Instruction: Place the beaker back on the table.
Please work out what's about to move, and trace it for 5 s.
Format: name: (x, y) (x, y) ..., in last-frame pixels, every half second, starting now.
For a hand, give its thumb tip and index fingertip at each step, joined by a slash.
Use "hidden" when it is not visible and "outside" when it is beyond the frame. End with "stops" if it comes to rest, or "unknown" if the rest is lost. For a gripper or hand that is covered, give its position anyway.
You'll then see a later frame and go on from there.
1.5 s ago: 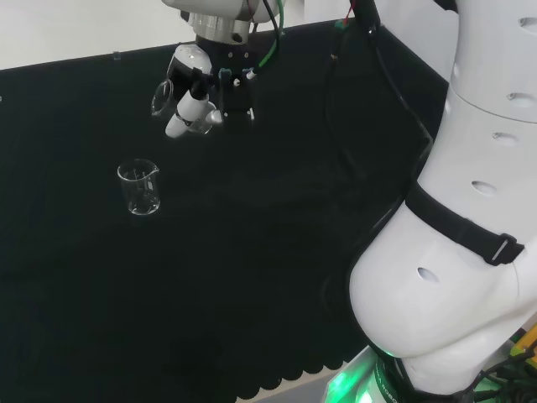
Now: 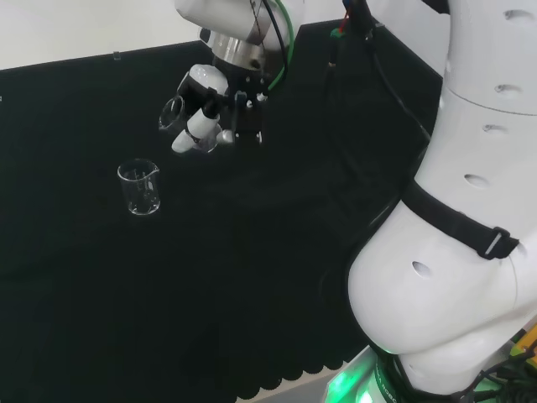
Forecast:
clear glass beaker: (190, 125) (190, 130) (190, 135) (191, 141) (193, 147) (194, 151) (196, 154) (198, 157) (200, 160) (202, 165) (201, 167)
five-fingered robot hand: (176, 149)/(176, 101) (175, 152)/(177, 108) (174, 156)/(179, 114) (173, 159)/(182, 120) (175, 163)/(185, 126) (176, 166)/(185, 130) (178, 168)/(188, 133) (179, 170)/(190, 135) (180, 172)/(192, 137) (183, 178)/(195, 144) (182, 179)/(194, 145)

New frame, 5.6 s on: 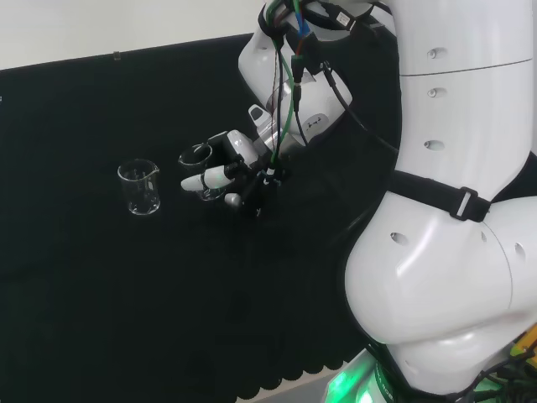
five-fingered robot hand: (184, 185)/(196, 151) (182, 186)/(194, 151) (183, 188)/(195, 152) (186, 187)/(196, 148) (192, 183)/(199, 141) (196, 182)/(201, 138) (197, 180)/(203, 136) (198, 178)/(204, 134) (202, 176)/(208, 131) (207, 173)/(212, 127) (212, 170)/(217, 123)

